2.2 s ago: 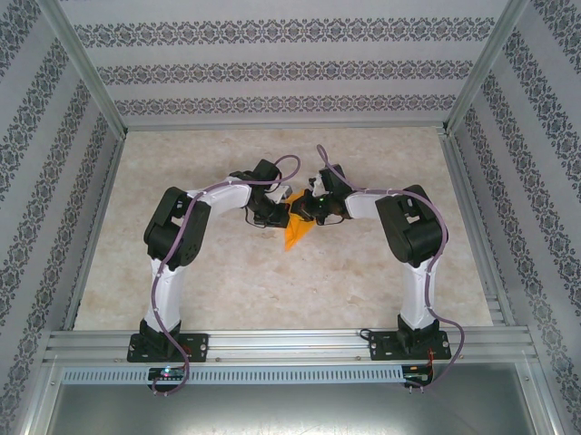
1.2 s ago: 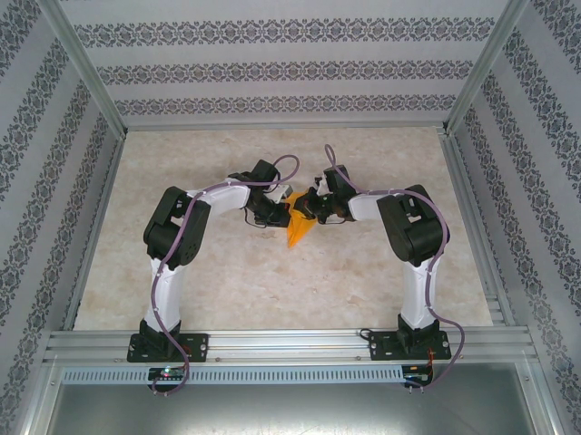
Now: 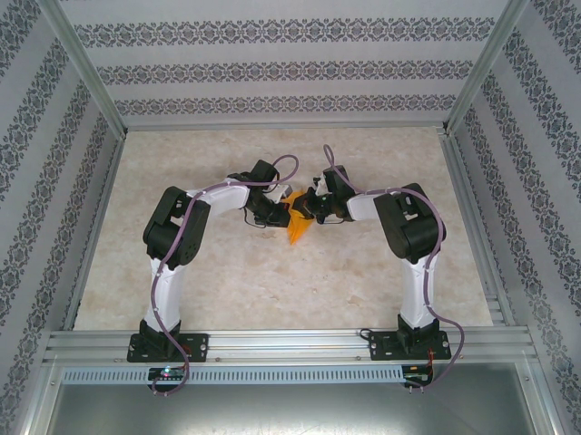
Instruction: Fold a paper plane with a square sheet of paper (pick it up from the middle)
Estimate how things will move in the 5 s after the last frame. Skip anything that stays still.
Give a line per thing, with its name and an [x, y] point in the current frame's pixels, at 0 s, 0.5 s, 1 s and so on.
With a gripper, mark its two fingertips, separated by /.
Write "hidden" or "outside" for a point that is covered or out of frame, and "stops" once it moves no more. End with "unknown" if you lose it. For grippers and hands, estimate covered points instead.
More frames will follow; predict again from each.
robot's left gripper: [287, 227]/[288, 227] [287, 226]/[287, 226] [285, 213]/[294, 212] [290, 226]/[299, 225] [293, 228]/[299, 227] [293, 229]/[294, 229] [292, 232]/[292, 232] stops
robot's right gripper: [291, 209]/[291, 209] [291, 211]/[291, 211] [291, 211]/[291, 211] [290, 210]/[290, 211] [290, 210]/[290, 210] [292, 210]/[292, 210] [299, 204]/[302, 208] [303, 206]/[307, 210] [305, 208]/[306, 209] [301, 208]/[302, 209] [298, 208]/[301, 211]

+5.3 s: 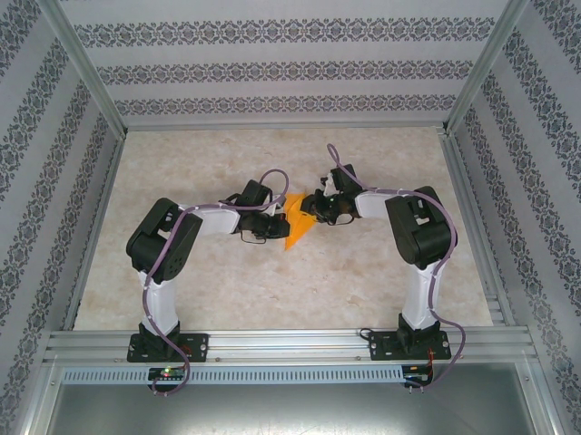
robot's left gripper: [288, 234]/[289, 234] [286, 234]/[287, 234] [286, 234]/[286, 234] [286, 234]/[286, 234] [286, 234]/[286, 234] [286, 234]/[286, 234] [285, 233]/[285, 233] [278, 225]/[285, 225] [277, 223]/[286, 223] [279, 223]/[282, 223] [281, 223]/[281, 223]
robot's right gripper: [301, 210]/[305, 213] [302, 213]/[305, 215] [303, 214]/[305, 215] [298, 208]/[300, 209] [294, 209]/[295, 210] stops

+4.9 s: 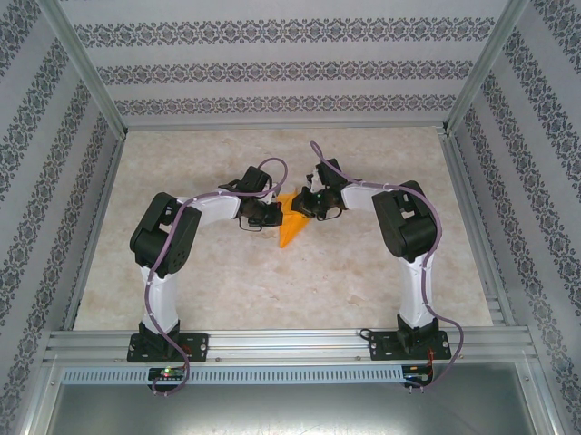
robot's left gripper: [280, 223]/[281, 223] [281, 223]/[282, 223] [282, 223]/[283, 223] [286, 219]/[287, 219] [288, 238]/[288, 238] [288, 243]/[288, 243] [289, 244]/[289, 244] [289, 245]/[289, 245] [288, 252]/[289, 252] [288, 256]/[288, 256] [289, 236]/[290, 236]
robot's right gripper: [292, 211]/[293, 211] [292, 212]/[295, 214] [289, 221]/[290, 222] [289, 222]/[290, 222] [289, 222]/[290, 223] [289, 223]/[290, 224] stops

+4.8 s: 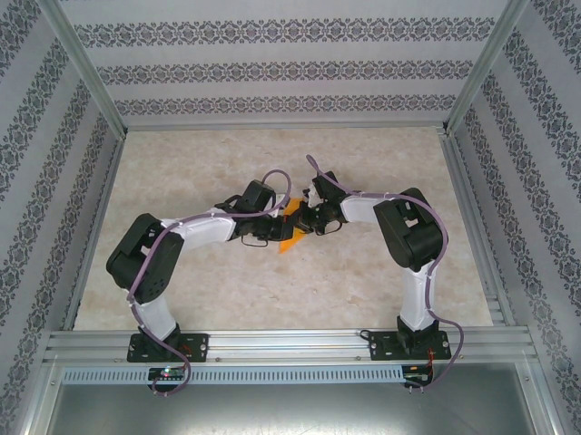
orange folded paper: [291, 224] [292, 224] [293, 224] [294, 223] [295, 223] [295, 226] [294, 230] [293, 231] [292, 231] [295, 227] [302, 214]
robot's left gripper: [293, 234]/[293, 234] [287, 238]/[287, 238] [286, 239]/[287, 240] [285, 241]/[285, 241] [284, 242]/[285, 242] [284, 245]/[285, 245] [283, 248]/[287, 248] [274, 233]/[284, 234] [282, 237]/[288, 237] [288, 234]/[288, 234] [295, 219]/[296, 219]
robot's right gripper: [289, 227]/[290, 228] [289, 226]/[290, 227] [290, 219]/[291, 219] [296, 214]/[297, 214] [304, 200]/[305, 201] [318, 187]/[319, 189] [303, 200]/[310, 205] [300, 213]/[309, 219] [302, 215]/[310, 221] [304, 217]/[313, 223] [303, 203]/[310, 213]

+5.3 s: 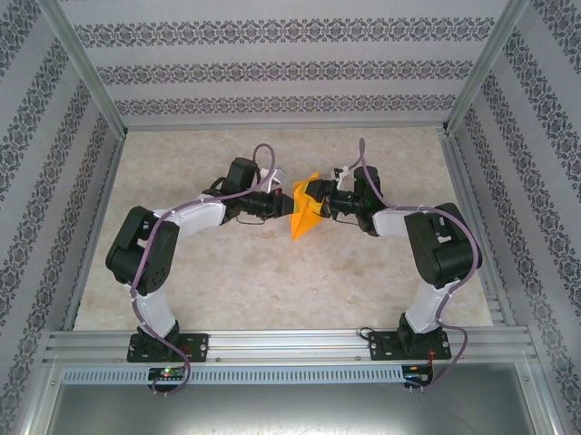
orange folded paper: [306, 204] [303, 200] [300, 199] [298, 196] [296, 194] [296, 193] [294, 194] [269, 188] [290, 225] [300, 242] [310, 256]
robot's left gripper: [298, 210]/[298, 210] [295, 208]/[296, 207] [279, 203]/[290, 199] [278, 216]/[289, 207] [283, 213]/[291, 205] [291, 206]/[294, 202] [291, 204]/[291, 204] [267, 202]/[268, 202] [280, 233]/[280, 233] [291, 250]/[297, 261] [297, 249]/[311, 263]
robot's right gripper: [301, 191]/[304, 201] [299, 193]/[300, 195] [299, 192]/[299, 192] [294, 190]/[294, 190] [293, 187]/[293, 187] [293, 187]/[293, 187] [296, 185]/[299, 194] [323, 186]/[334, 196] [346, 184]/[360, 192] [346, 187]/[360, 196] [337, 220]/[345, 226]

